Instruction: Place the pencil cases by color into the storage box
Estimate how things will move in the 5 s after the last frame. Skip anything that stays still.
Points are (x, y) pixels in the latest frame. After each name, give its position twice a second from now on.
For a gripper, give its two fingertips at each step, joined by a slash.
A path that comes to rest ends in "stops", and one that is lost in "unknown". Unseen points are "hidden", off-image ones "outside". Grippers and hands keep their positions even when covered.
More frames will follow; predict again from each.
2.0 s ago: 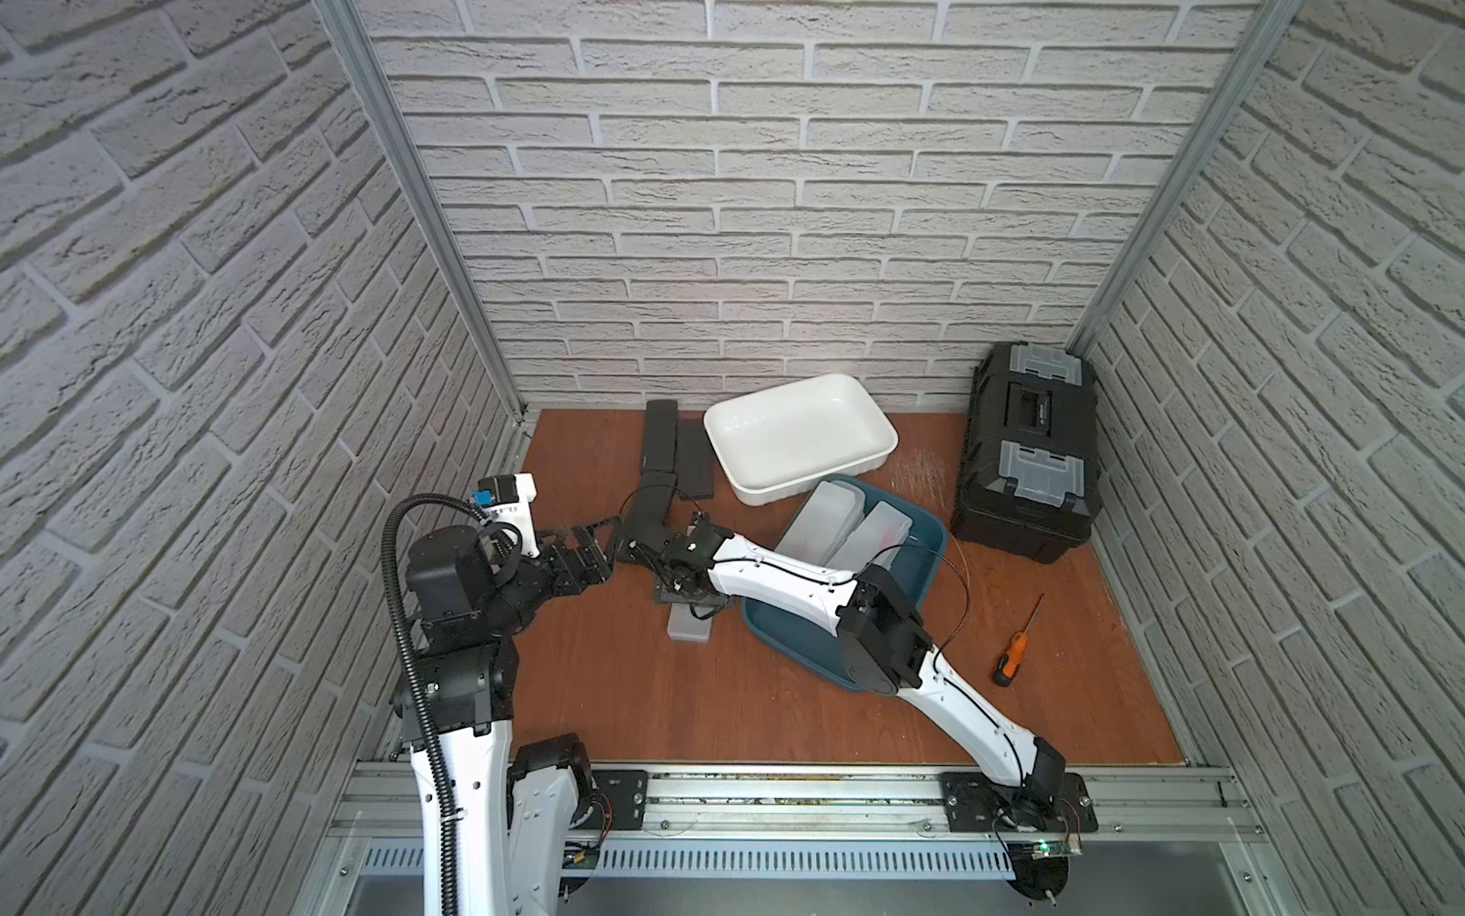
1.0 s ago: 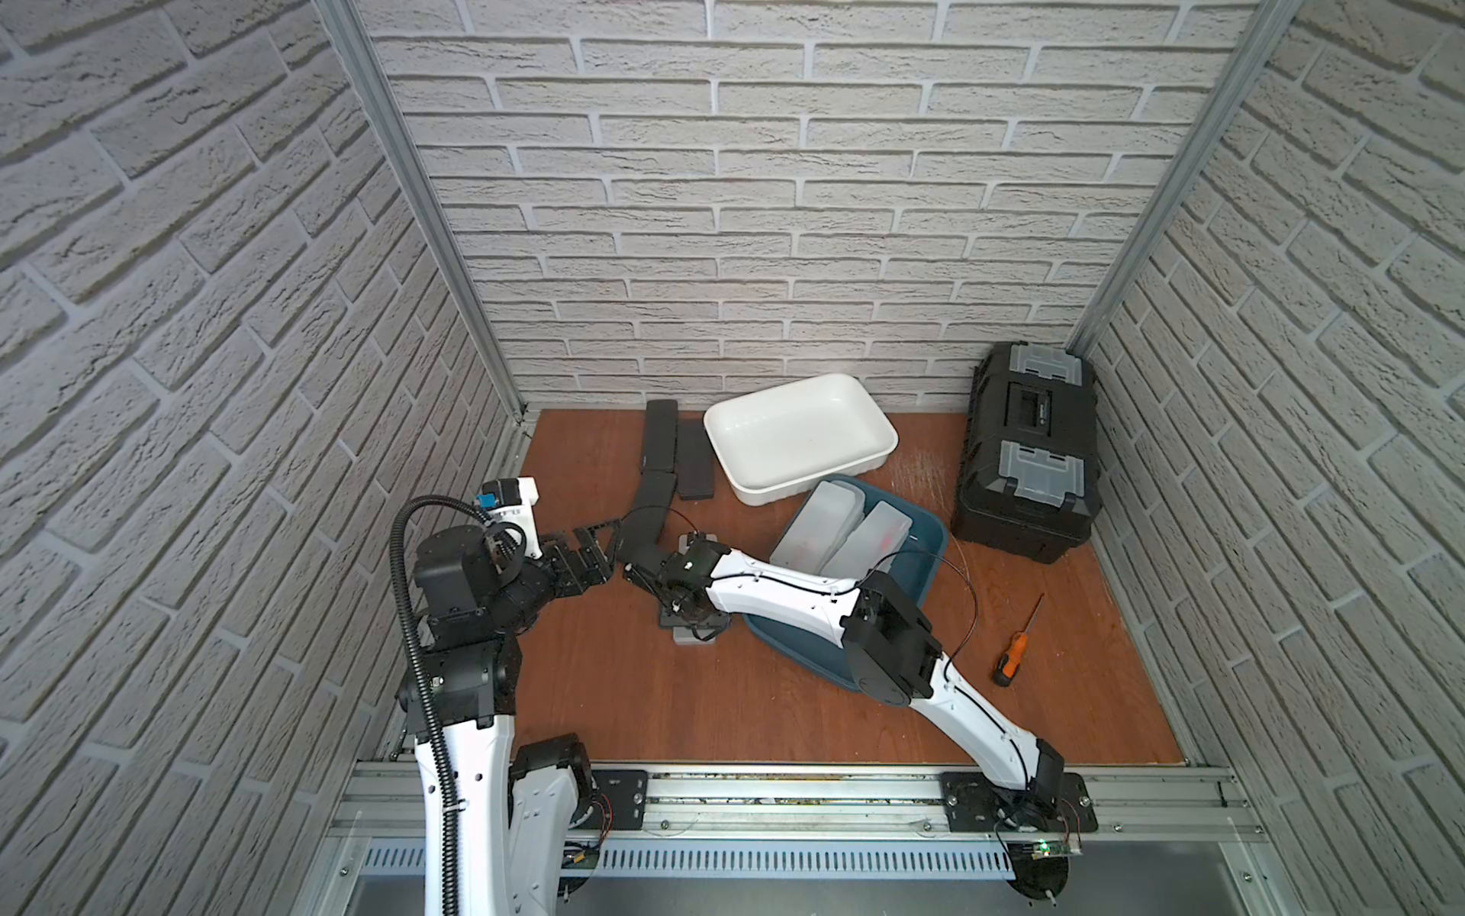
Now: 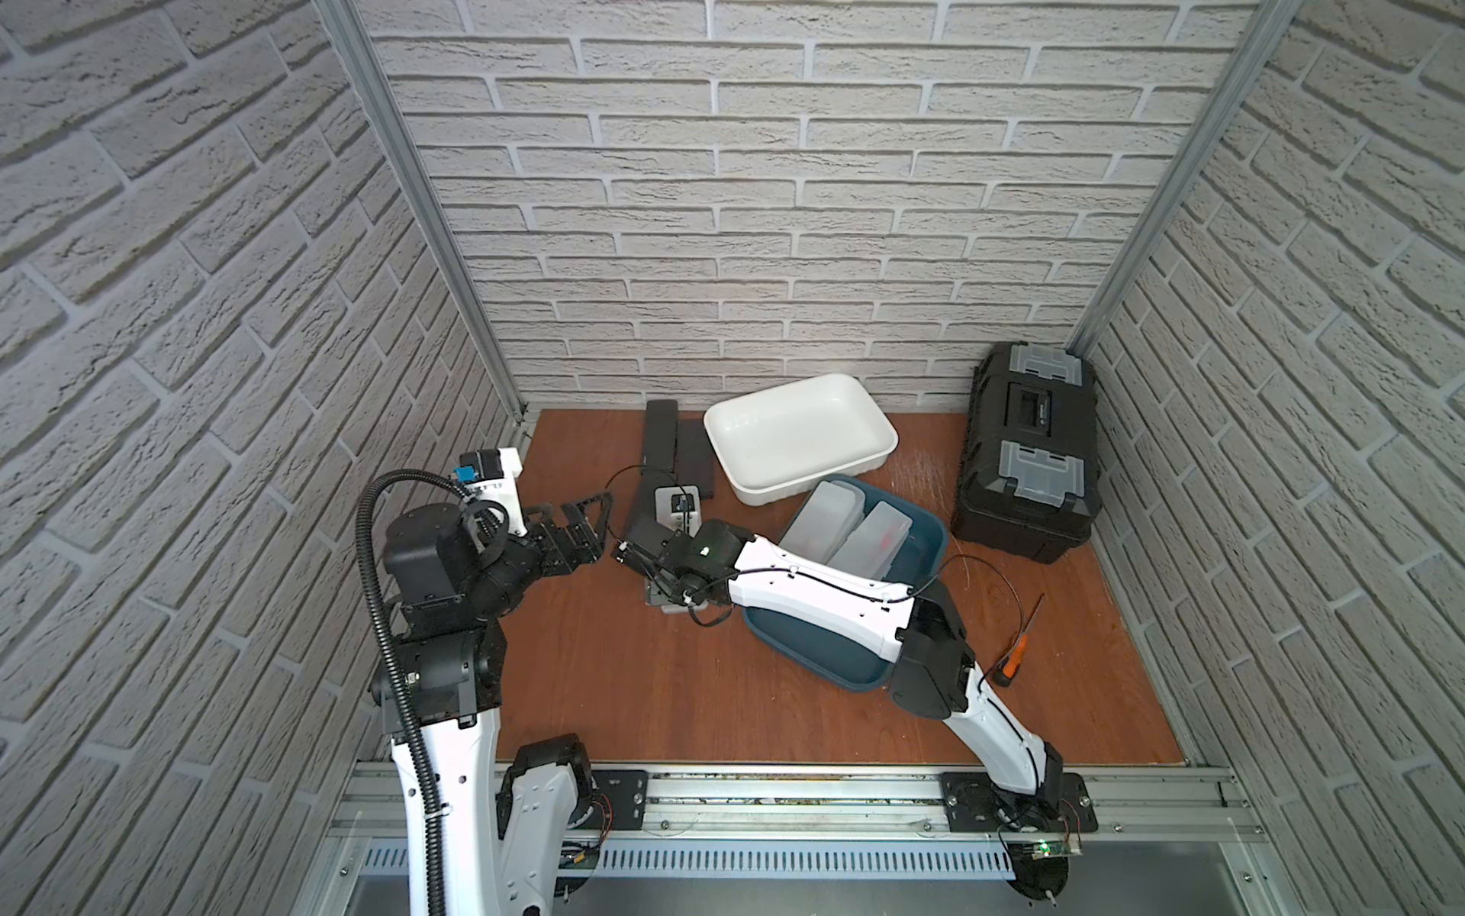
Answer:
translucent white pencil case: (675, 559) (728, 534) (850, 555) (865, 561) (863, 561) (861, 553) stops
robot's left gripper: (553, 505)/(609, 495) (563, 485)/(616, 477) (612, 487)/(664, 488) (671, 509)/(720, 531) (693, 529)/(742, 562) (688, 532)/(738, 565) (687, 535)/(737, 568) (684, 536)/(735, 567) (655, 490)/(712, 508) (614, 472)/(671, 476) (596, 508)/(651, 508)
robot's right gripper: (661, 578)/(704, 574) (712, 548)/(757, 547) (828, 527)/(872, 538) (857, 546)/(898, 564) (852, 552)/(890, 572) (835, 540)/(871, 560) (836, 542)/(871, 563) (834, 544)/(876, 567) (865, 502)/(911, 523) (870, 478)/(916, 482) (749, 515)/(790, 493)

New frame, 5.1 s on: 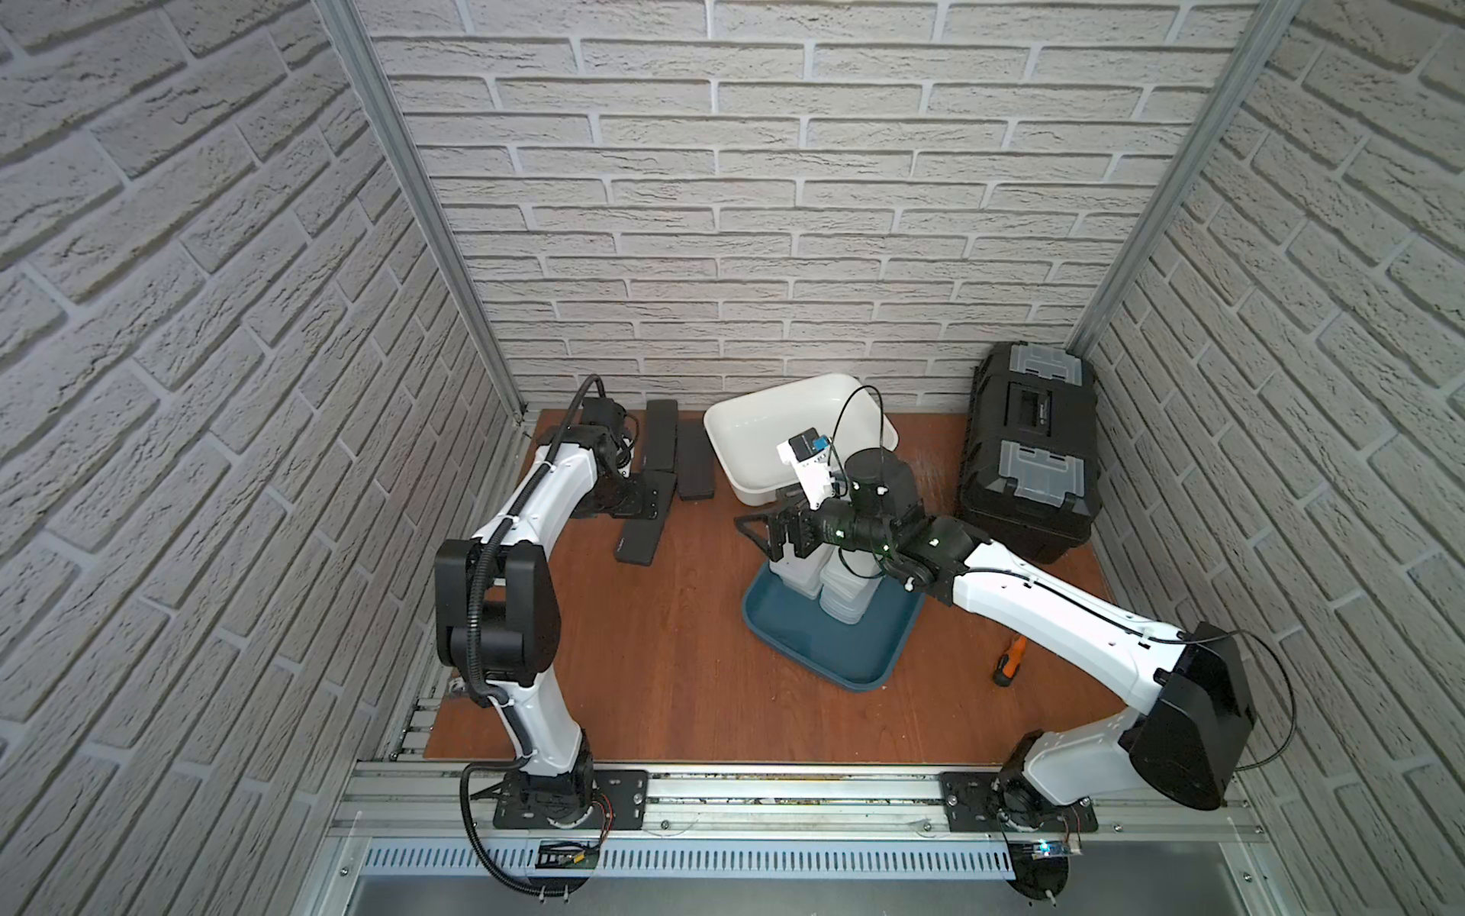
black pencil case: (645, 518) (645, 518) (645, 518) (645, 518) (645, 518) (645, 518) (645, 519) (645, 520) (649, 543) (650, 562) (648, 566)
robot's left gripper: (597, 513)/(651, 514) (605, 522)/(655, 525) (613, 521)/(662, 525) (616, 521)/(662, 524) (621, 524)/(667, 528) (619, 544)/(665, 549) (614, 544)/(659, 549) (621, 549)/(656, 552) (624, 568)/(661, 572) (617, 593)/(659, 595) (613, 565)/(660, 569)
robot's right gripper: (737, 522)/(775, 495) (718, 543)/(748, 501) (711, 573)/(731, 518) (716, 591)/(735, 532) (717, 592)/(736, 533) (717, 592)/(737, 533) (718, 593)/(736, 533) (718, 591)/(737, 531) (720, 587)/(741, 528) (720, 586)/(742, 527) (714, 562)/(746, 515)

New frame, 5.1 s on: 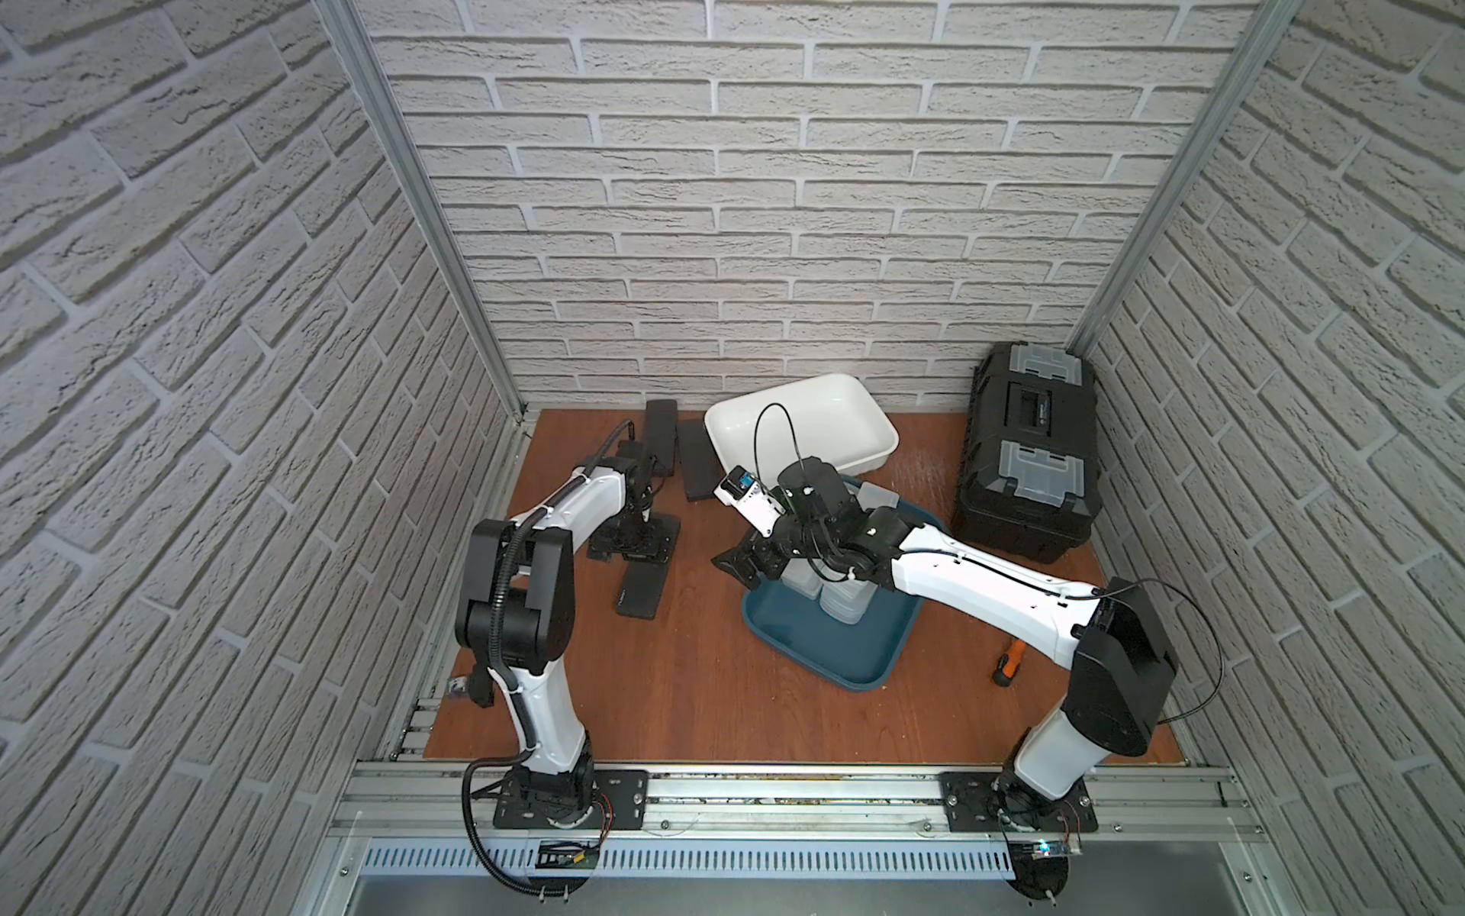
black pencil case: (648, 566) (648, 566) (647, 565) (645, 552) (649, 526) (641, 505) (615, 495) (602, 489) stops
black pencil case: (659, 437) (659, 437) (659, 437) (659, 437) (659, 437) (659, 437) (659, 437) (659, 437) (648, 440) (627, 442) (618, 442)
black pencil case: (698, 458) (698, 458) (698, 458) (698, 458) (698, 458) (698, 458) (698, 458) (698, 458) (682, 463) (643, 472) (641, 472)
white storage box: (799, 435) (799, 435) (799, 435) (799, 435) (799, 435) (799, 435) (799, 435) (799, 435) (790, 440) (739, 472) (719, 502)
robot's left gripper: (611, 561)/(659, 565) (623, 541)/(670, 550) (629, 548)/(675, 557) (636, 546)/(671, 553) (643, 490)/(680, 498) (635, 484)/(673, 490) (595, 473)/(637, 476) (581, 467)/(624, 467) stops
robot's right gripper: (714, 562)/(746, 515) (714, 563)/(745, 517) (715, 566)/(745, 519) (716, 563)/(748, 517) (734, 540)/(771, 502) (708, 493)/(752, 468) (716, 493)/(761, 474) (703, 504)/(744, 482) (690, 518)/(728, 494) (661, 577)/(694, 548) (649, 599)/(681, 559)

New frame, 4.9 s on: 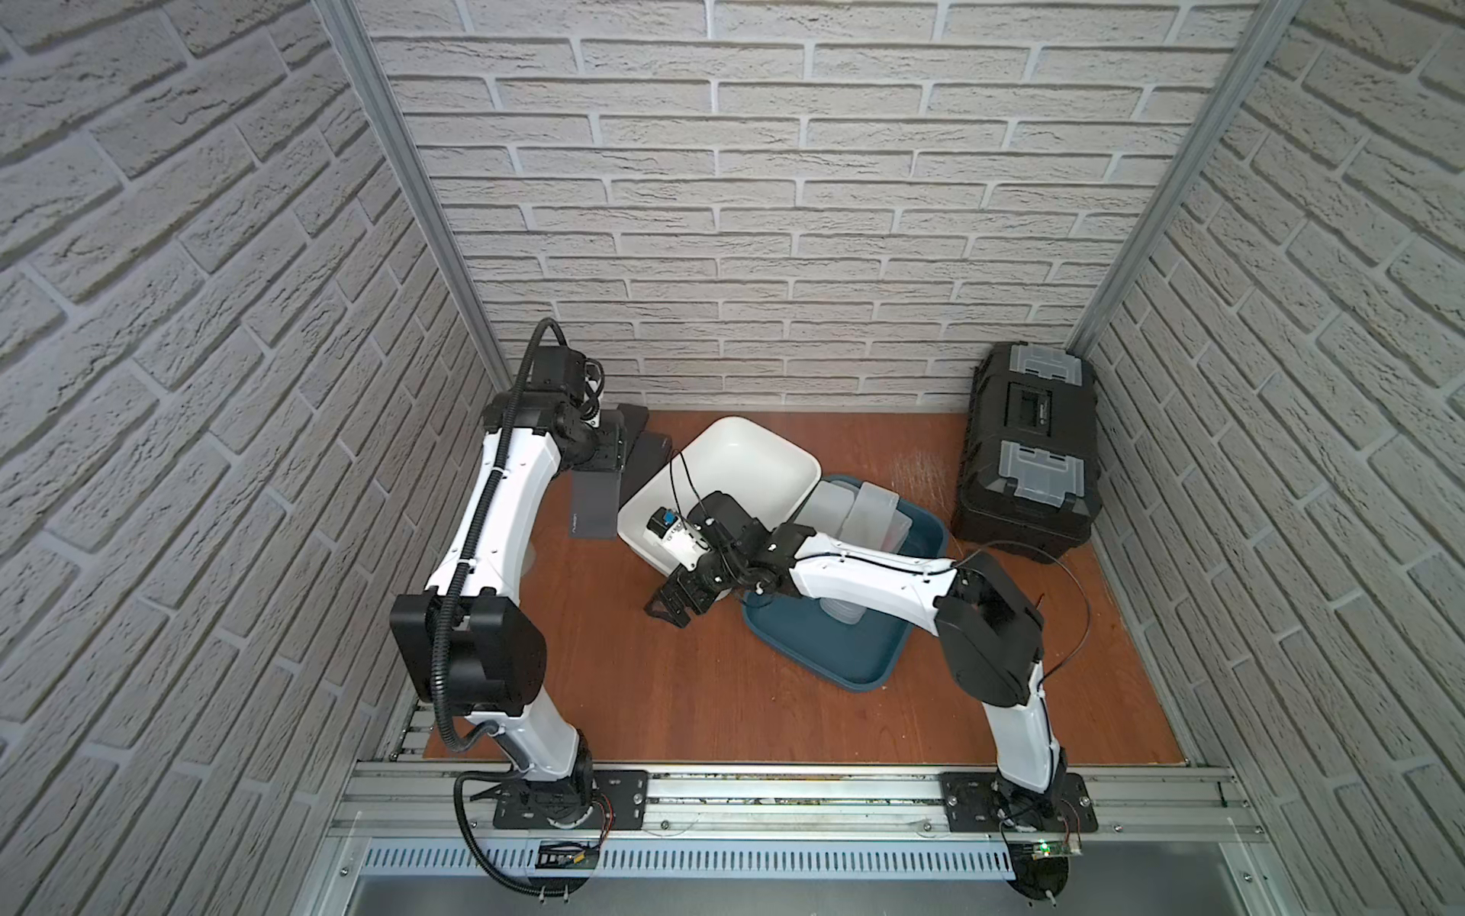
black pencil case: (597, 479) (611, 479) (671, 483) (692, 493) (703, 496) stops
robot's left gripper: (576, 456)/(619, 456) (594, 456)/(636, 457) (663, 457)/(699, 468) (689, 472)/(721, 485) (699, 471)/(730, 485) (700, 462)/(734, 477) (646, 394)/(698, 405) (562, 423)/(616, 419) (570, 444)/(619, 443) (580, 452)/(626, 451) (584, 453)/(629, 451)
robot's right gripper: (649, 607)/(680, 570) (698, 528)/(743, 491) (755, 528)/(803, 486) (767, 535)/(814, 492) (755, 540)/(801, 497) (752, 540)/(798, 497) (746, 543)/(790, 500) (723, 555)/(764, 510) (693, 581)/(731, 528) (682, 597)/(717, 541) (681, 598)/(715, 541)

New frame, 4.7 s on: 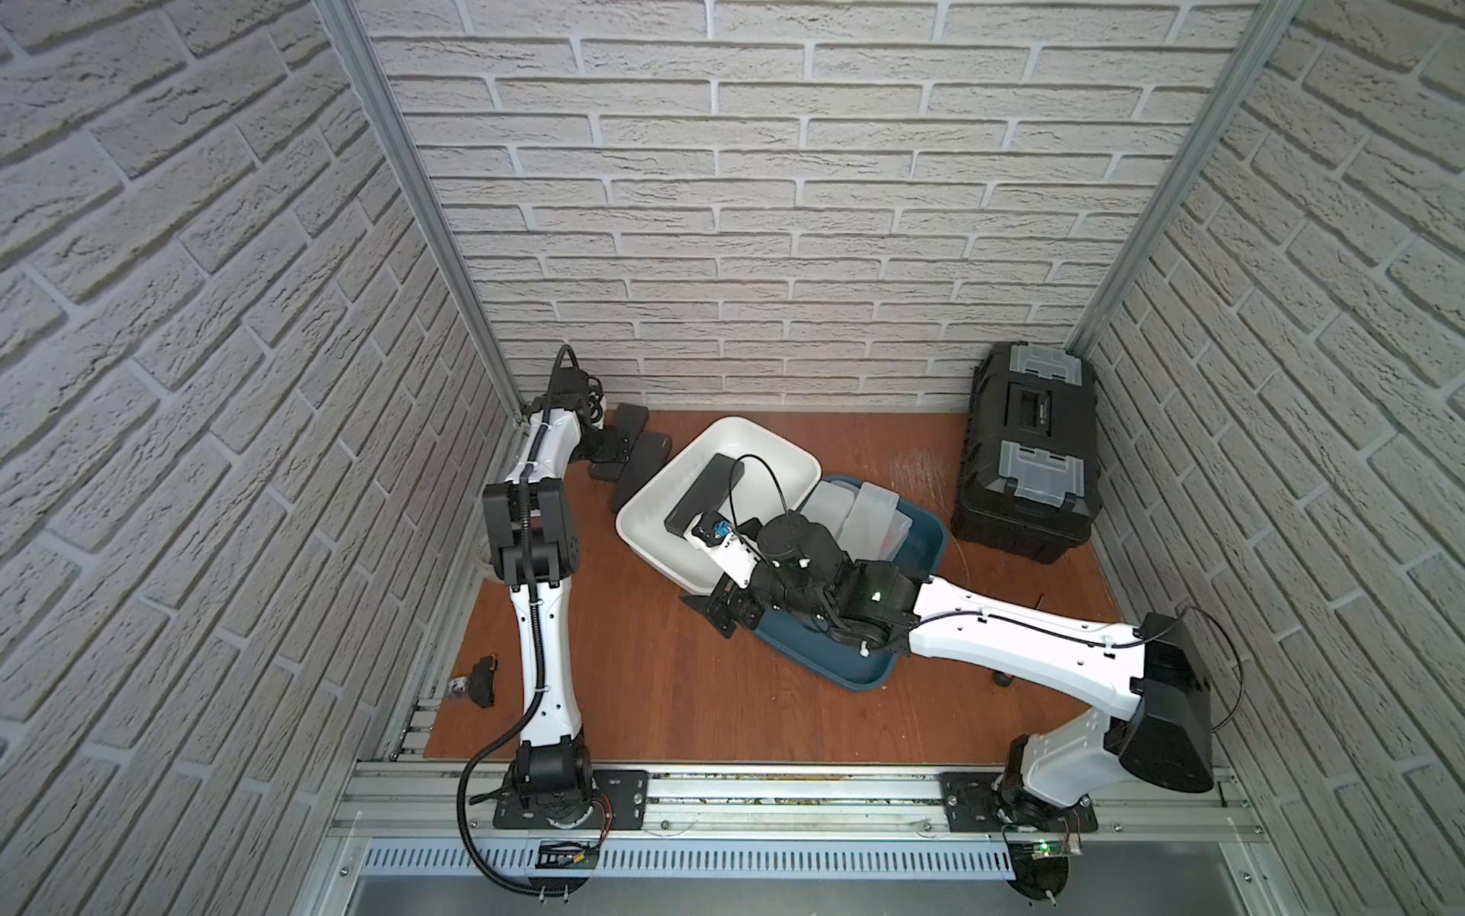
black pencil case: (618, 442) (618, 442) (615, 444) (609, 456) (601, 483) (600, 502) (599, 502) (596, 504) (590, 490) (612, 460) (675, 466)
robot's left gripper: (582, 455)/(628, 454) (586, 454)/(630, 452) (594, 458)/(631, 457) (593, 476)/(627, 473) (583, 503)/(618, 499) (575, 499)/(616, 495) (577, 495)/(620, 491) (578, 495)/(618, 493) (578, 493)/(613, 489) (587, 437)/(625, 437) (678, 444)/(713, 456)
robot's right gripper: (683, 598)/(717, 542) (680, 597)/(714, 540) (679, 599)/(713, 543) (685, 600)/(718, 543) (696, 621)/(728, 564) (693, 623)/(724, 566) (692, 623)/(723, 566) (692, 628)/(723, 570) (691, 630)/(722, 572) (692, 634)/(723, 573) (740, 626)/(779, 566)

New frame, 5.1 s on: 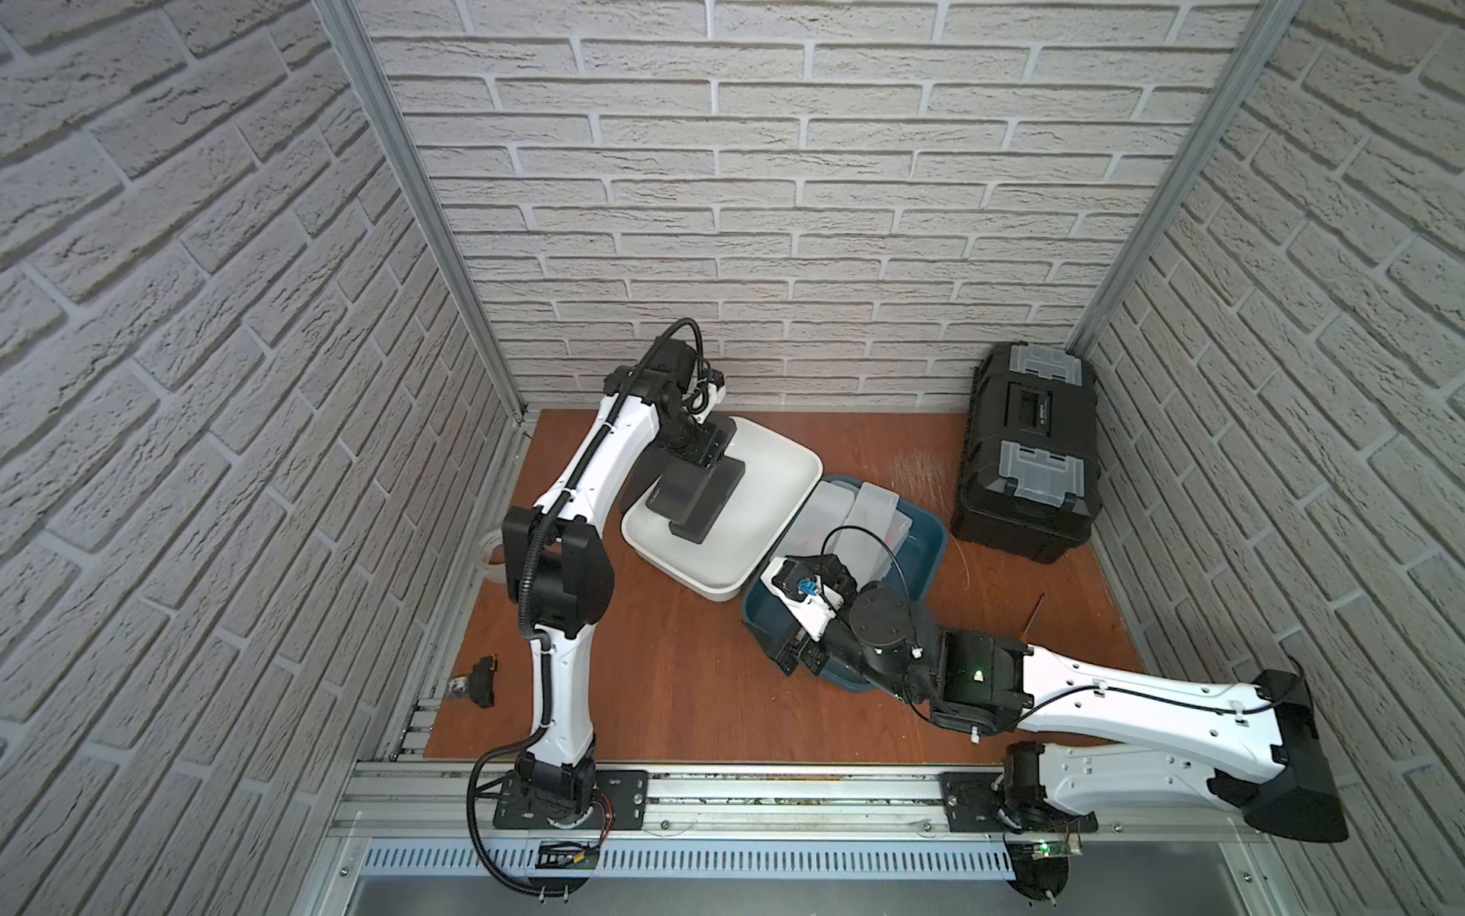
black pencil case: (689, 469) (705, 495) stops
robot's left gripper: (686, 446)/(720, 459) (704, 475)/(735, 487) (699, 477)/(730, 490) (690, 480)/(727, 495) (678, 424)/(727, 438) (581, 447)/(632, 444) (606, 469)/(653, 466) (616, 473)/(662, 472) (618, 469)/(664, 469) stops
robot's right gripper: (744, 622)/(785, 563) (747, 622)/(789, 563) (745, 626)/(786, 568) (745, 631)/(785, 572) (742, 637)/(780, 577) (691, 683)/(722, 615) (679, 721)/(705, 646) (695, 676)/(726, 608) (704, 609)/(736, 554) (677, 584)/(710, 535) (682, 576)/(717, 532)

